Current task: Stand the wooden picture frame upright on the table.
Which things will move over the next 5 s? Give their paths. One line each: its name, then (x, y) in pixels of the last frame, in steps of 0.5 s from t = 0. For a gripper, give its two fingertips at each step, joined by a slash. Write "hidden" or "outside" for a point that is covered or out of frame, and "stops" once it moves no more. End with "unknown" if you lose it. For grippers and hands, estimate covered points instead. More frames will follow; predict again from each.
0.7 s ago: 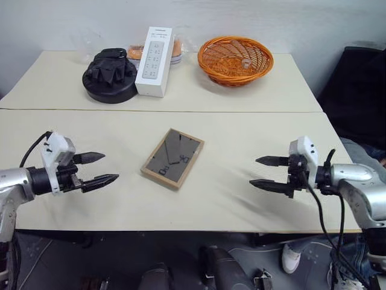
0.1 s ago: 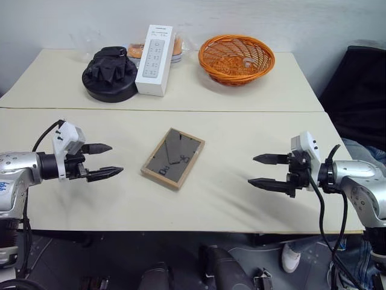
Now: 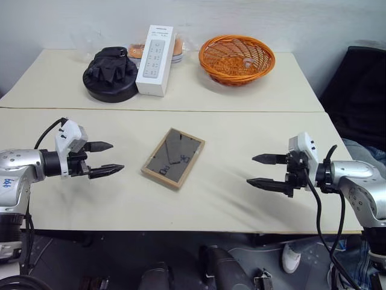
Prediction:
wooden picture frame: (173, 158) (180, 161) (186, 163) (193, 162) (198, 157) (196, 154) (191, 144) (192, 147) (193, 145) (194, 143) (195, 141)
left gripper: (113, 146)/(125, 166) (134, 159)/(142, 171) (154, 173)/(159, 176) (175, 179)/(178, 177) (193, 175)/(197, 171) (194, 172)/(197, 168) (186, 167)/(188, 164) (184, 172)/(187, 169) (185, 172)/(187, 169) (185, 171)/(187, 168) (176, 164)/(181, 163)
right gripper: (252, 158)/(246, 181) (237, 161)/(234, 176) (223, 164)/(223, 170) (211, 166)/(213, 168) (206, 166)/(208, 169) (209, 168)/(210, 170) (215, 162)/(215, 168) (207, 135)/(201, 156) (210, 131)/(202, 159) (230, 122)/(224, 145) (206, 124)/(205, 130)

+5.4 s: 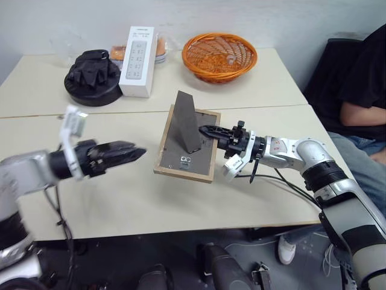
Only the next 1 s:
wooden picture frame: (189, 143) (181, 136) (182, 145)
left gripper: (135, 145)/(147, 150) (129, 140)/(147, 163) (132, 138)/(150, 161)
right gripper: (198, 129)/(198, 134) (187, 142)/(184, 147) (192, 159)/(188, 172)

